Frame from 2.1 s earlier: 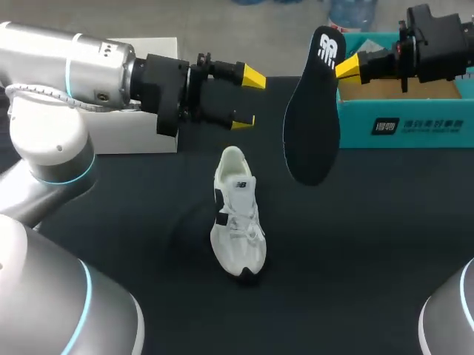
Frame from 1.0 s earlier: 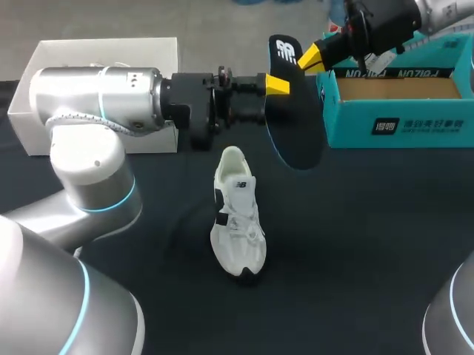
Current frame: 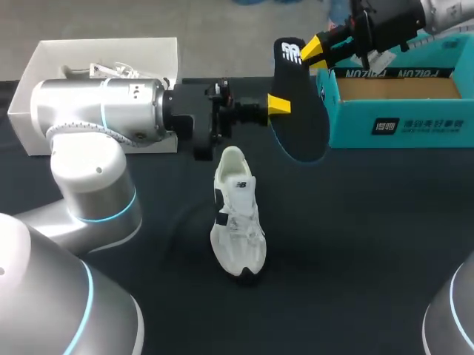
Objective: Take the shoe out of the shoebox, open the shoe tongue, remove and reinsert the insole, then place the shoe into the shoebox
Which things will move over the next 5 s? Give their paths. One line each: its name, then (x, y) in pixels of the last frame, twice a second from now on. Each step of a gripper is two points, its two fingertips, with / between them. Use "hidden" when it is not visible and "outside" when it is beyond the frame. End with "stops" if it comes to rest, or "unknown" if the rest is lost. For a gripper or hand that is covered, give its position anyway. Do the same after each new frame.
black and blue insole: (298, 104) (294, 104) (290, 104) (290, 106) (287, 101) (286, 93) (285, 86) (284, 79) stops
robot's left gripper: (289, 108)/(289, 110) (282, 104)/(282, 106) (281, 103)/(281, 106) (281, 105)/(281, 107) (278, 99)/(278, 102) (279, 96)/(279, 99) (275, 87)/(274, 91) (274, 73)/(273, 77) (278, 77)/(278, 80) (277, 82)/(277, 86) (280, 72)/(280, 75)
robot's right gripper: (301, 59)/(303, 64) (324, 50)/(330, 82) (338, 50)/(346, 88) (336, 65)/(343, 100) (353, 68)/(355, 102) stops

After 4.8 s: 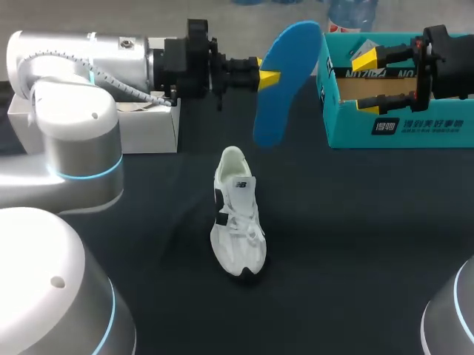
black and blue insole: (286, 79) (287, 77) (290, 74) (289, 79) (288, 87) (286, 88) (285, 88) (283, 91) stops
robot's left gripper: (278, 73)/(278, 76) (279, 71)/(280, 72) (284, 61)/(284, 61) (281, 60)/(281, 58) (280, 69)/(280, 67) (279, 68)/(279, 66) (277, 70)/(277, 68) (276, 72)/(276, 69) stops
robot's right gripper: (352, 70)/(356, 104) (352, 70)/(356, 104) (352, 70)/(356, 104) (352, 70)/(356, 104) (351, 72)/(356, 105) (330, 51)/(351, 83) (303, 42)/(338, 70) (284, 42)/(329, 61) (266, 56)/(315, 64) (255, 51)/(305, 54) (254, 51)/(305, 56)

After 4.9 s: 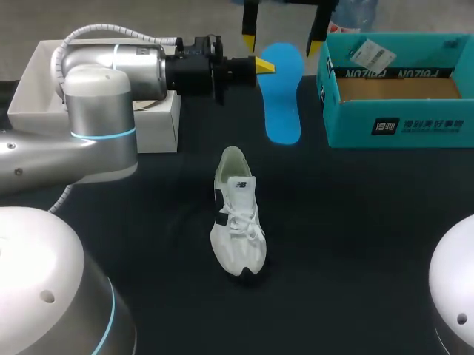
black and blue insole: (281, 92) (281, 91) (278, 89) (275, 88) (273, 87) (273, 87) (275, 87) (273, 87) (272, 85) (271, 79) (270, 72)
robot's left gripper: (273, 73)/(274, 70) (274, 72)/(274, 70) (272, 72)/(272, 70) (267, 70)/(267, 68) (266, 67)/(266, 64) (266, 68)/(266, 65) (267, 67)/(267, 65) (265, 68)/(265, 65) (265, 65)/(265, 63) (263, 61)/(264, 60) (263, 59)/(263, 59)
robot's right gripper: (254, 51)/(304, 55) (255, 52)/(305, 56) (263, 46)/(310, 61) (287, 50)/(329, 71) (307, 57)/(340, 84) (324, 63)/(342, 96) (331, 62)/(334, 97) (333, 65)/(327, 99) (335, 59)/(329, 94) stops

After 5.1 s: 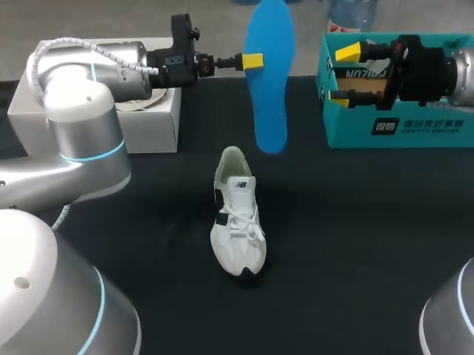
black and blue insole: (270, 71) (266, 65) (265, 62) (264, 62) (264, 65) (266, 72) (271, 74) (278, 72) (285, 71) stops
robot's left gripper: (262, 60)/(262, 60) (258, 59)/(258, 61) (257, 57)/(257, 60) (256, 61)/(256, 64) (256, 64)/(256, 67) (260, 70)/(260, 73) (262, 73)/(262, 75) (267, 73)/(267, 75) (277, 71)/(277, 74) (277, 70)/(277, 73) (269, 67)/(268, 82)
robot's right gripper: (335, 59)/(329, 93) (335, 59)/(329, 93) (335, 59)/(329, 93) (335, 59)/(329, 93) (335, 59)/(329, 93) (335, 59)/(329, 93) (335, 59)/(329, 93) (304, 54)/(305, 90) (290, 60)/(292, 80) (288, 72)/(288, 74) (287, 71)/(287, 73)

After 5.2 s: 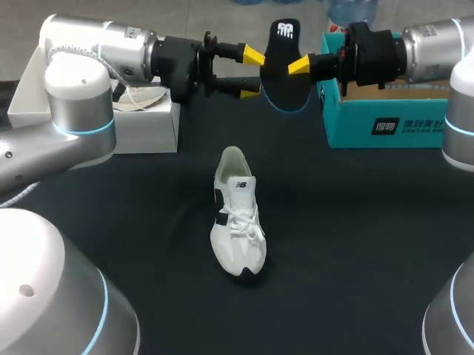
black and blue insole: (286, 70) (286, 65) (282, 56) (269, 45) (259, 39) (257, 33) (258, 32) (258, 40) (253, 50) (245, 61) (235, 78)
robot's left gripper: (262, 62)/(260, 88) (240, 65)/(233, 95) (201, 59)/(192, 85) (163, 44)/(157, 69) (157, 46)/(151, 71) stops
robot's right gripper: (289, 72)/(289, 73) (291, 69)/(291, 70) (286, 61)/(286, 63) (271, 50)/(272, 51) (262, 44)/(263, 45) (260, 41)/(261, 42) (259, 40)/(260, 41) (263, 49)/(264, 49) (252, 75)/(252, 76) (250, 77)/(250, 78) (239, 97)/(240, 97)

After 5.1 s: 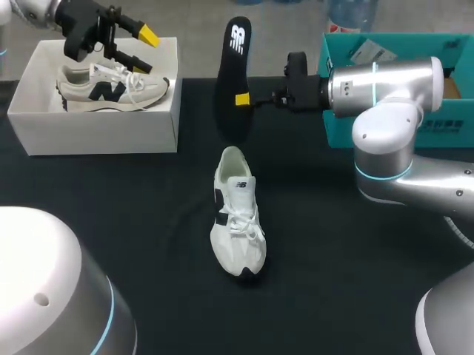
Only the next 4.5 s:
black and blue insole: (233, 81) (225, 107) (223, 121) (225, 123) (227, 123) (227, 126) (228, 130) (229, 129) (231, 129) (233, 129)
robot's right gripper: (236, 101)/(237, 101) (226, 123)/(227, 123) (223, 137)/(223, 137) (228, 140)/(228, 140) (230, 135)/(231, 135) (230, 142)/(230, 142) (229, 147)/(230, 147) (230, 145)/(230, 145) (230, 146)/(230, 146) (236, 145)/(236, 145)

